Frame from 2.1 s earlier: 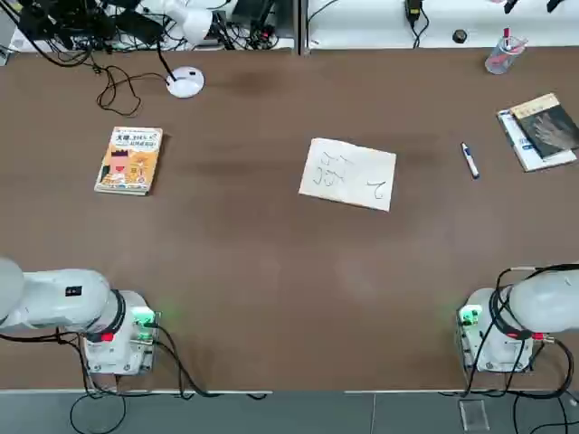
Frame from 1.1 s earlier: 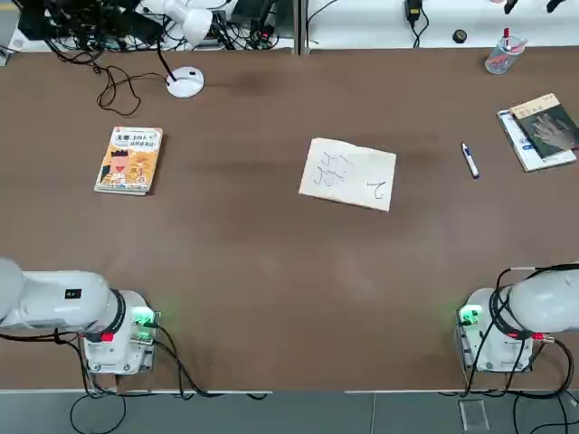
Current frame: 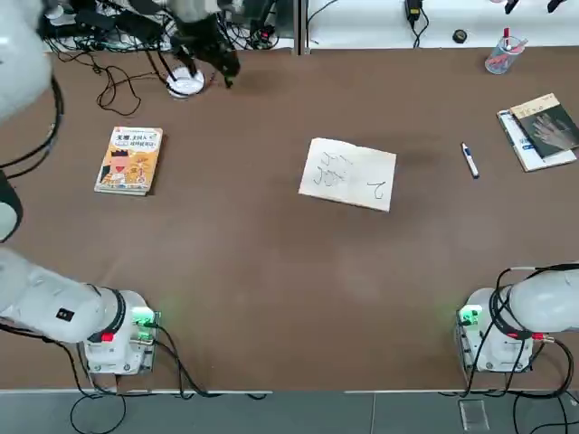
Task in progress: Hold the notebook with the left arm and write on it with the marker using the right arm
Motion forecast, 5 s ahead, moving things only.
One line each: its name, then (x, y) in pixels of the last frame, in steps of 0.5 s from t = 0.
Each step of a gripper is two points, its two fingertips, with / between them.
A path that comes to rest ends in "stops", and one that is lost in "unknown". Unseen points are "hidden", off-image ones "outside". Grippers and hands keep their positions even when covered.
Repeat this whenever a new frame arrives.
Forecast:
left gripper: (193, 75)/(229, 87) (227, 98)/(262, 110) (256, 118)/(289, 129) (273, 132)/(307, 141) (279, 139)/(312, 146) (279, 140)/(312, 147) (284, 142)/(316, 150) (288, 145)/(318, 153) (289, 150)/(318, 158) (289, 154)/(318, 161) (289, 155)/(317, 163)

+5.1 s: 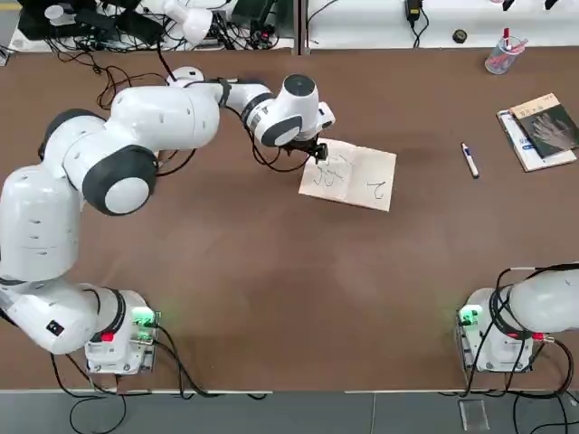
right gripper: (505, 11)/(547, 9) (505, 10)/(547, 9) (505, 10)/(547, 9) (505, 10)/(547, 9) (505, 10)/(547, 9) (505, 10)/(547, 9) (501, 16)/(543, 15) (487, 41)/(526, 39) (480, 67)/(516, 61) (479, 88)/(511, 76) (479, 108)/(504, 93)

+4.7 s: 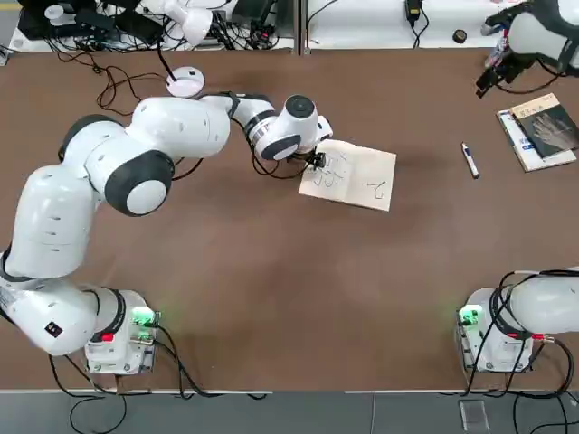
right gripper: (479, 97)/(508, 81) (478, 116)/(501, 100) (477, 136)/(494, 120) (472, 146)/(488, 133) (474, 153)/(487, 141) (472, 158)/(484, 147) (469, 162)/(482, 152) (465, 163)/(479, 155) (462, 164)/(478, 157) stops

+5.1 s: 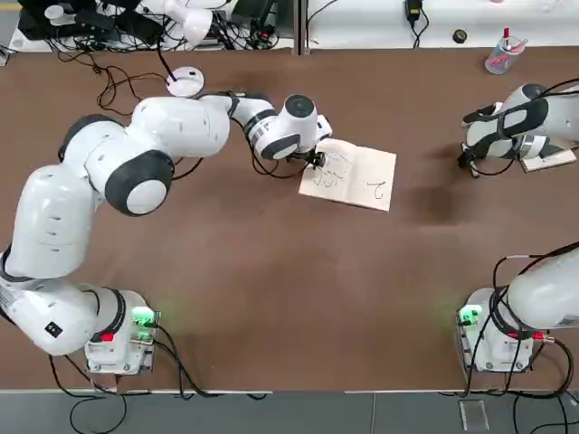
white marker with blue ends: (470, 160) (470, 160) (471, 160) (465, 159) (439, 153) (424, 145) (404, 136) (394, 134) (391, 138) (386, 147) (386, 157)
right gripper: (461, 167)/(477, 160) (465, 164)/(474, 159) (468, 162)/(474, 158) (461, 161)/(468, 157) (436, 153)/(442, 150) (421, 143)/(427, 143) (401, 134)/(406, 138) (391, 132)/(396, 138) (387, 134)/(392, 143) (385, 142)/(389, 151) (385, 152)/(390, 161)

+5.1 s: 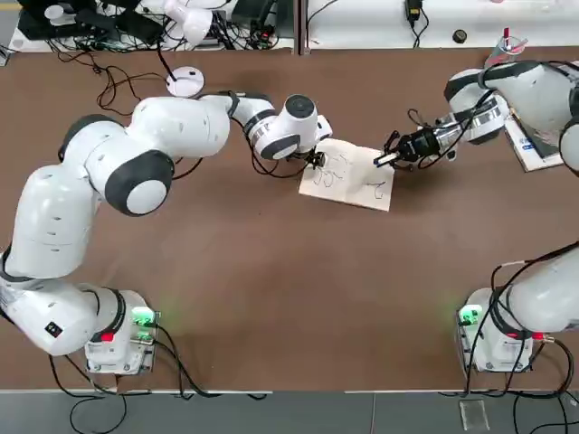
white marker with blue ends: (386, 159) (390, 163) (389, 165) (389, 165) (389, 168) (389, 170) stops
right gripper: (385, 154)/(390, 163) (389, 158)/(393, 168) (388, 159)/(393, 169) (388, 160)/(393, 170) (388, 163)/(393, 173) (388, 165)/(393, 175) stops

